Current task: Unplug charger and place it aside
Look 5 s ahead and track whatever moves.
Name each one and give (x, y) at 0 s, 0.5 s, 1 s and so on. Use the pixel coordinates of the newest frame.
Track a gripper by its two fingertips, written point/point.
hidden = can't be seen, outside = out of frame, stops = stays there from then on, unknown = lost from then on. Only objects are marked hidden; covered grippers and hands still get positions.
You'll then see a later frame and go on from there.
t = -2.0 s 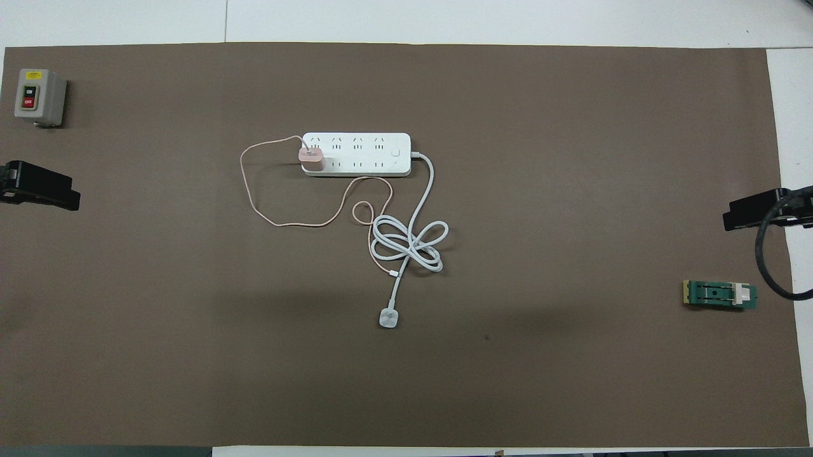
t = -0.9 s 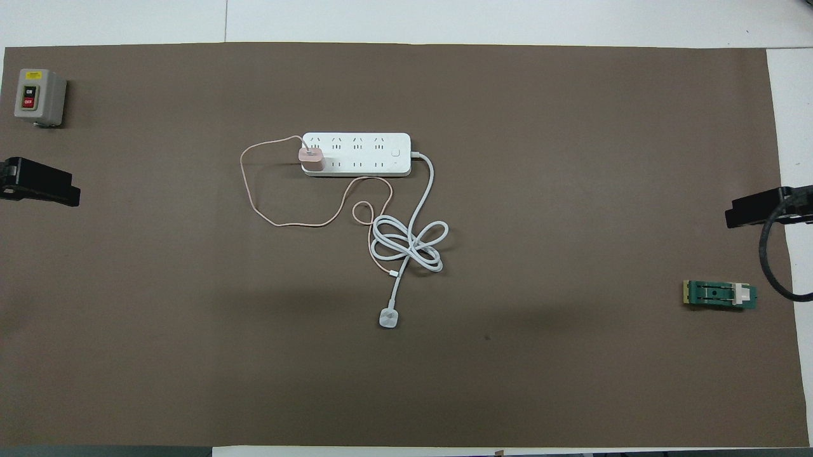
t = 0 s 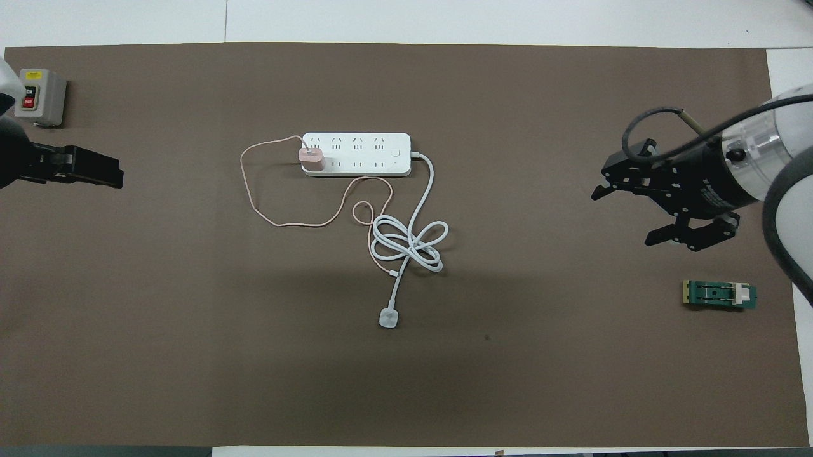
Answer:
robot's left gripper: (167, 181)/(101, 172) (208, 186)/(162, 148) (259, 185)/(220, 143) (277, 178)/(253, 131) (295, 173)/(278, 127) (304, 160)/(290, 115) (311, 172)/(300, 129) (322, 182)/(313, 140) (322, 183)/(314, 141) (319, 183)/(313, 142) (318, 176)/(315, 152)
robot's right gripper: (582, 223)/(546, 172) (476, 203)/(462, 149) (423, 182)/(419, 135) (407, 176)/(401, 132) (390, 176)/(385, 133) stops

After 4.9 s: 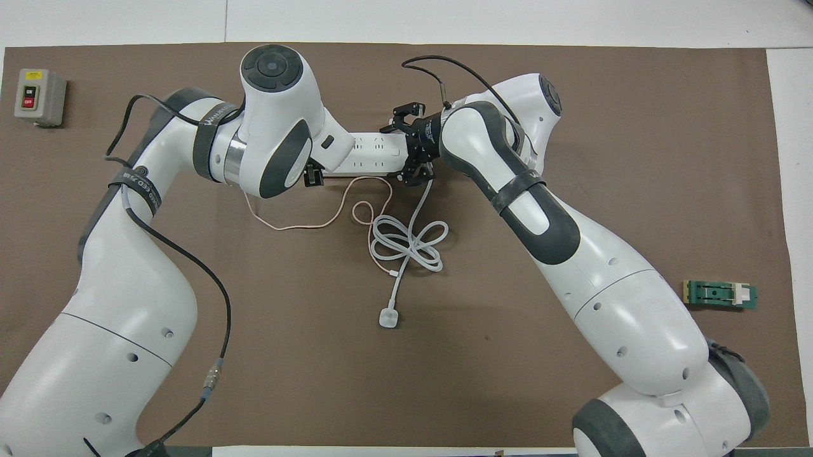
pink charger with cable: hidden hidden hidden hidden hidden (253, 129) (194, 128) (86, 135) (37, 157) (27, 187) (165, 244)
robot's left gripper: (318, 176)/(314, 151) (317, 170)/(315, 155) (316, 169)/(315, 155) (316, 169)/(315, 155) (315, 167)/(314, 153) (279, 137)/(277, 121) (201, 133)/(196, 116) (92, 148)/(87, 130) (43, 167)/(37, 149) (52, 192)/(35, 183) (74, 196)/(28, 188)
robot's right gripper: (390, 174)/(383, 134) (390, 174)/(383, 134) (390, 174)/(383, 134) (390, 174)/(383, 134) (390, 174)/(383, 133) (390, 174)/(383, 134) (390, 174)/(383, 132) (400, 159)/(393, 114) (443, 142)/(434, 92) (512, 137)/(492, 84) (645, 134)/(598, 103)

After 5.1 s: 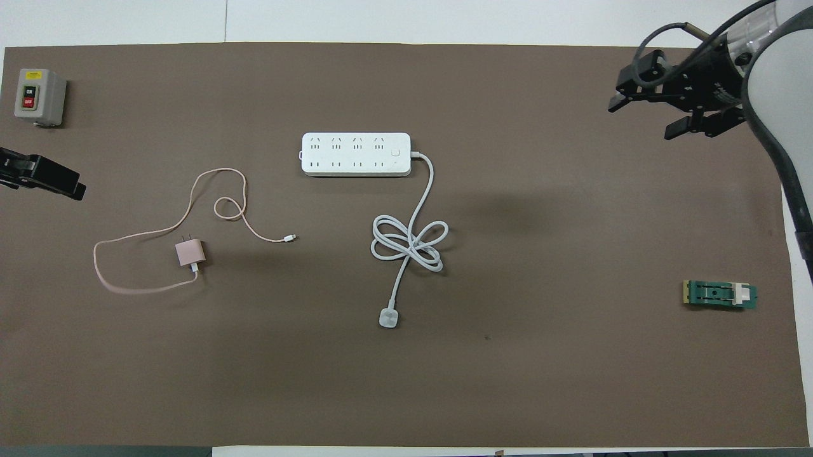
robot's left gripper: (76, 194)/(22, 185) (61, 184)/outside (40, 177)/outside (32, 203)/outside (69, 207)/outside (75, 201)/(2, 206) (97, 198)/(27, 203) (114, 193)/(48, 200) (115, 185)/(49, 192) (115, 193)/(49, 200) (105, 181)/(36, 188)
robot's right gripper: (663, 132)/(612, 106) (753, 135)/(687, 134) outside/(761, 203) outside/(753, 225) stops

